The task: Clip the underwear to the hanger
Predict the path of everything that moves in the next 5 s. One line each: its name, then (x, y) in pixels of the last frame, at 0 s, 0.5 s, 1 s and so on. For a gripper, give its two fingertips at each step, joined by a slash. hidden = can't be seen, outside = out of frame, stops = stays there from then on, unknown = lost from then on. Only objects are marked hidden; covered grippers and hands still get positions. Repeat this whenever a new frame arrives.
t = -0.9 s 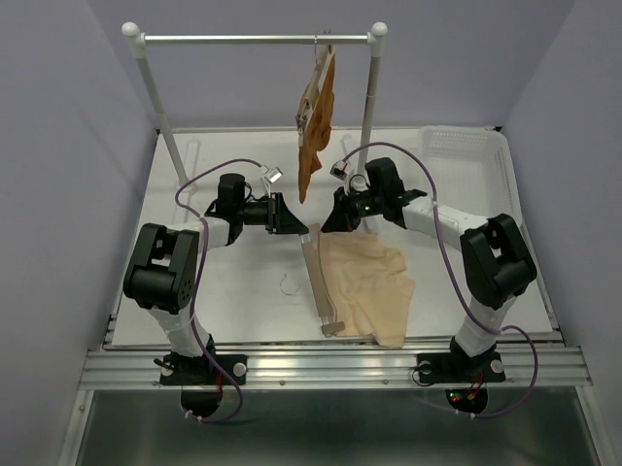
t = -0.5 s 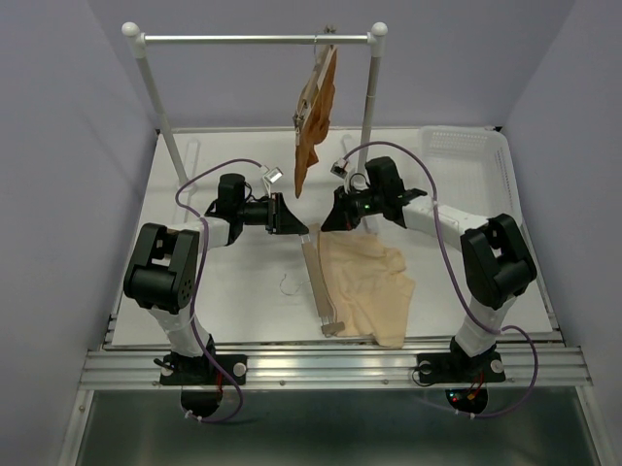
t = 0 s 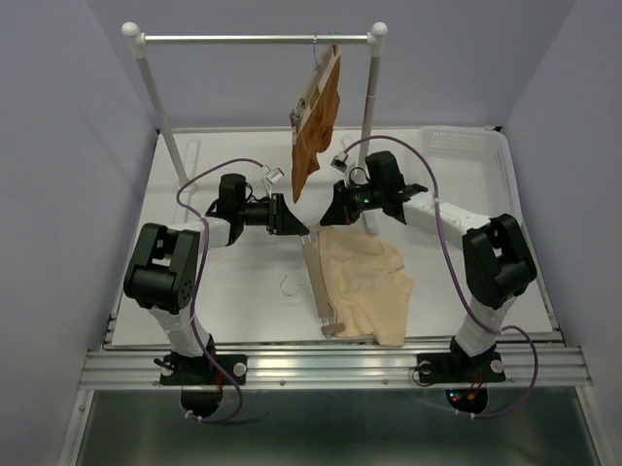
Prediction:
beige underwear: (364, 283) (363, 282) (363, 282) (362, 281) (362, 281) (363, 281) (364, 279) (356, 269) (324, 248) (311, 241) (309, 238)
wooden clip hanger for beige underwear: (317, 281) (318, 282) (318, 281) (316, 279) (316, 279) (316, 279) (318, 275) (312, 263) (286, 245) (275, 243) (275, 241)
robot's left gripper: (308, 230)/(310, 231) (310, 232)/(312, 233) (310, 231)/(312, 232) (306, 227)/(316, 230) (284, 252)/(301, 248) (275, 282)/(291, 273) (287, 282)/(288, 282) (287, 265)/(287, 265) (262, 245)/(262, 245) stops
robot's right gripper: (319, 223)/(319, 223) (318, 220)/(318, 220) (317, 218)/(317, 218) (318, 216)/(318, 216) (320, 216)/(320, 216) (320, 217)/(320, 217) (320, 217)/(320, 217) (318, 222)/(333, 215) (304, 250)/(327, 231) (284, 271)/(307, 249) (282, 267)/(298, 252)

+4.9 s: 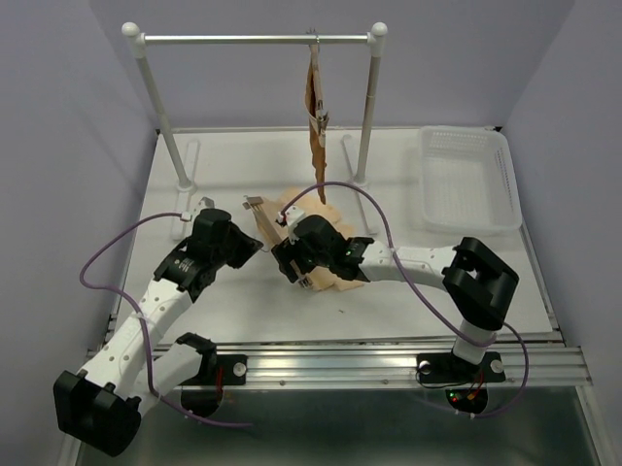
beige underwear: (312, 240) (302, 233) (297, 237) (274, 197) (261, 126) (276, 88) (283, 66) (300, 66) (300, 87) (299, 108) (300, 109)
wooden clip hanger for beige underwear: (276, 243) (274, 236) (274, 233) (270, 183) (261, 116) (273, 76) (290, 50) (299, 53) (298, 63) (297, 72) (296, 71)
brown underwear: (317, 121) (319, 120) (320, 121) (321, 117) (320, 115) (323, 116) (326, 119) (340, 115) (350, 119) (360, 124) (359, 125)
wooden clip hanger for brown underwear: (318, 83) (319, 83) (320, 83) (320, 83) (319, 78) (322, 78) (326, 79) (336, 75) (343, 75) (350, 76) (350, 77)
robot's left gripper: (260, 244)/(260, 244) (259, 243)/(259, 243) (252, 235)/(272, 213) (215, 212)/(235, 187) (200, 225)/(220, 198) (204, 221)/(224, 194) (207, 220)/(227, 193) (212, 220)/(232, 194) (215, 220)/(235, 194) (217, 223)/(238, 197) (217, 225)/(238, 199)
robot's right gripper: (280, 268)/(300, 249) (286, 262)/(293, 256) (284, 261)/(291, 255) (272, 224)/(280, 220) (255, 145)/(264, 143) (263, 111)/(272, 111) (269, 81)/(278, 84) (277, 78)/(284, 81) (268, 90)/(293, 97) (267, 104)/(298, 103) (288, 149)/(317, 137)

